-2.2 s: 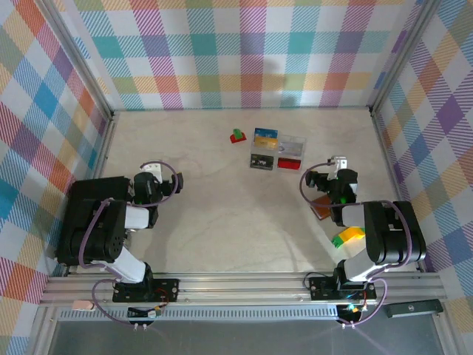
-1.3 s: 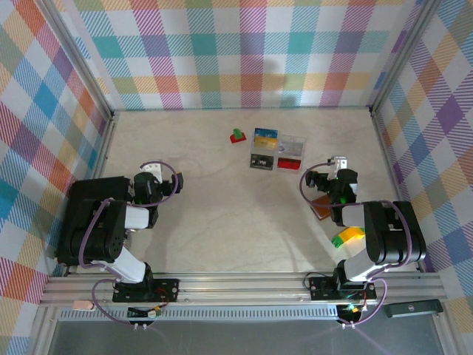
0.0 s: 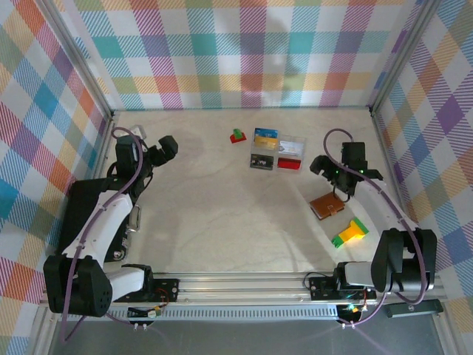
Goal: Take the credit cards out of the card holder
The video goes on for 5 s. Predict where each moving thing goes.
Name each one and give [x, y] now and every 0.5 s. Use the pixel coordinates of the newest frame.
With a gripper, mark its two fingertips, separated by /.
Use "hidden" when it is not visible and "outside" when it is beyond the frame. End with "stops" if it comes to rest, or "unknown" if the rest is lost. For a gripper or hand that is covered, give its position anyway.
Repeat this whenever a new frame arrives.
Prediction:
brown leather card holder: [327, 206] [327, 206] [303, 208] [284, 211] [276, 213] [270, 215] stops
robot's left gripper: [149, 153]/[171, 141] [169, 166]/[188, 154] [185, 171]/[203, 161] [220, 190]/[235, 182] [248, 208]/[259, 200] [247, 211]/[259, 204] [248, 213]/[258, 207] [251, 215]/[260, 211] stops
robot's right gripper: [317, 167]/[338, 180] [318, 191]/[335, 203] [301, 194]/[319, 205] [274, 189]/[289, 199] [286, 203]/[295, 206] [278, 212]/[284, 217] stops

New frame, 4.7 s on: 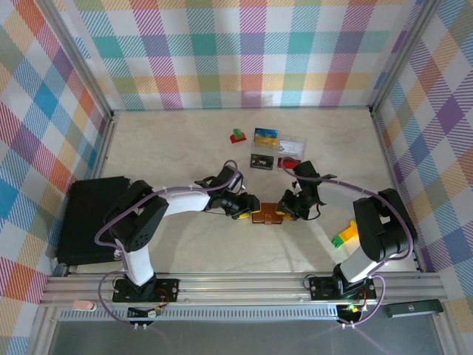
brown leather card holder: [267, 214] [268, 213] [271, 212] [271, 212] [271, 212] [272, 208] [236, 192] [200, 194] [221, 199] [231, 200] [231, 200]
robot's left gripper: [250, 214]/[259, 210] [252, 216]/[261, 212] [256, 213]/[263, 210] [252, 212]/[261, 209] [257, 214]/[265, 211] [261, 209]/[263, 208] [232, 192]/[233, 192] [198, 191]/[199, 191] [220, 196]/[230, 196] [217, 188]/[234, 182] [220, 189]/[232, 185]
robot's right gripper: [279, 213]/[283, 216] [279, 213]/[283, 216] [282, 212]/[286, 215] [282, 212]/[286, 215] [282, 212]/[286, 215] [284, 209]/[290, 213] [281, 179]/[294, 186] [281, 176]/[295, 184] [284, 176]/[298, 184] [271, 183]/[283, 189] [250, 204]/[257, 206]

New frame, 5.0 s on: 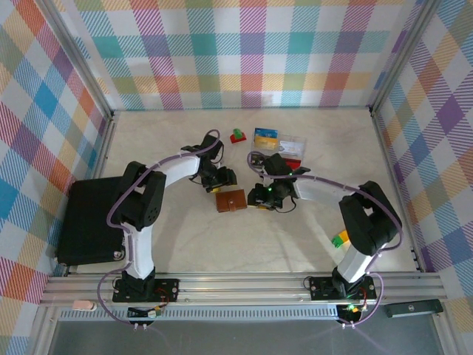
robot's left gripper: [220, 189]/[232, 185] [220, 189]/[232, 186] [219, 198]/[228, 195] [215, 202]/[223, 199] [216, 204]/[225, 200] [219, 207]/[228, 202] [224, 207]/[228, 205] [228, 200]/[228, 200] stops
robot's right gripper: [250, 204]/[257, 206] [241, 205]/[247, 206] [240, 197]/[246, 199] [240, 192]/[247, 194] [239, 201]/[246, 203] [240, 203]/[246, 205] [241, 202]/[248, 204] [239, 195]/[247, 198] [232, 195]/[240, 198] [237, 196]/[242, 198] [241, 195]/[244, 196]

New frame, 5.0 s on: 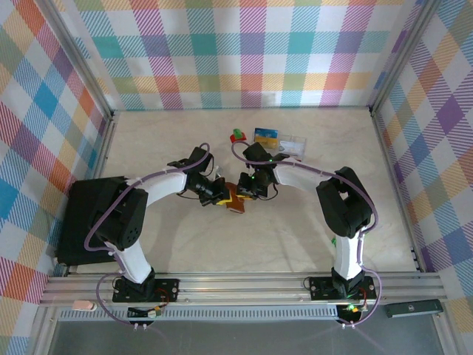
brown leather card holder: [234, 197] [234, 197] [234, 197] [234, 197] [232, 197] [226, 197] [217, 195] [220, 195] [225, 195] stops
robot's left gripper: [228, 200]/[229, 200] [229, 200]/[229, 200] [229, 200]/[229, 200] [229, 200]/[229, 200] [227, 201]/[230, 199] [200, 191]/[217, 180] [184, 188]/[204, 174] [193, 190]/[208, 179] [209, 197]/[220, 191] [212, 201]/[222, 195] [217, 202]/[227, 197]
robot's right gripper: [241, 195]/[244, 196] [238, 195]/[242, 197] [241, 196]/[242, 196] [252, 197]/[255, 199] [249, 199]/[250, 199] [243, 193]/[243, 193] [226, 182]/[227, 182] [235, 183]/[236, 183] [254, 190]/[256, 190] stops

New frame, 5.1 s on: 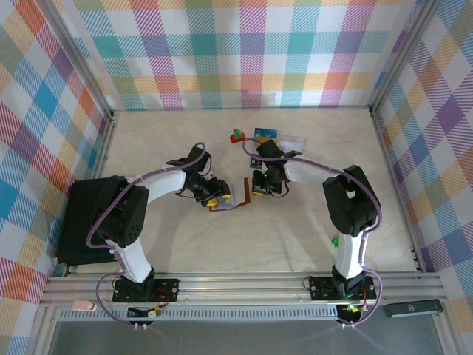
robot's left gripper: [218, 202]/[228, 197] [222, 200]/[234, 194] [229, 195]/[238, 190] [227, 196]/[235, 192] [232, 197]/[240, 192] [233, 195]/[243, 190] [228, 192]/[236, 188] [227, 197]/[232, 194] [225, 198]/[228, 196] stops
robot's right gripper: [255, 192]/[257, 192] [255, 192]/[256, 192] [256, 191]/[258, 192] [257, 181]/[265, 183] [257, 177]/[265, 180] [257, 174]/[266, 177] [249, 178]/[254, 179] [241, 189]/[245, 190] [243, 194]/[248, 195] [243, 194]/[245, 195] [240, 192]/[243, 193]

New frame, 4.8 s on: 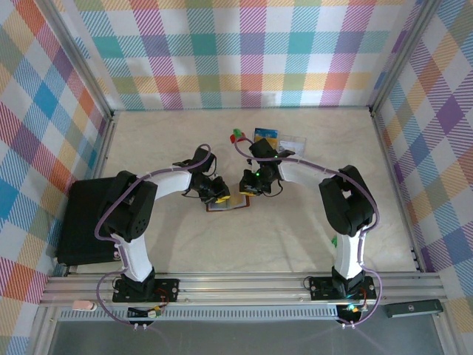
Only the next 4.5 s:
robot's left gripper: [225, 198]/[227, 197] [225, 199]/[227, 197] [225, 199]/[227, 197] [217, 190]/[222, 186] [209, 199]/[213, 196] stops
robot's right gripper: [241, 192]/[244, 193] [241, 192]/[242, 192] [242, 192]/[242, 192] [234, 190]/[237, 191] [239, 194]/[245, 195] [239, 196]/[243, 198] [238, 197]/[243, 198] [231, 191]/[235, 193] [234, 191]/[241, 193] [237, 196]/[244, 198]

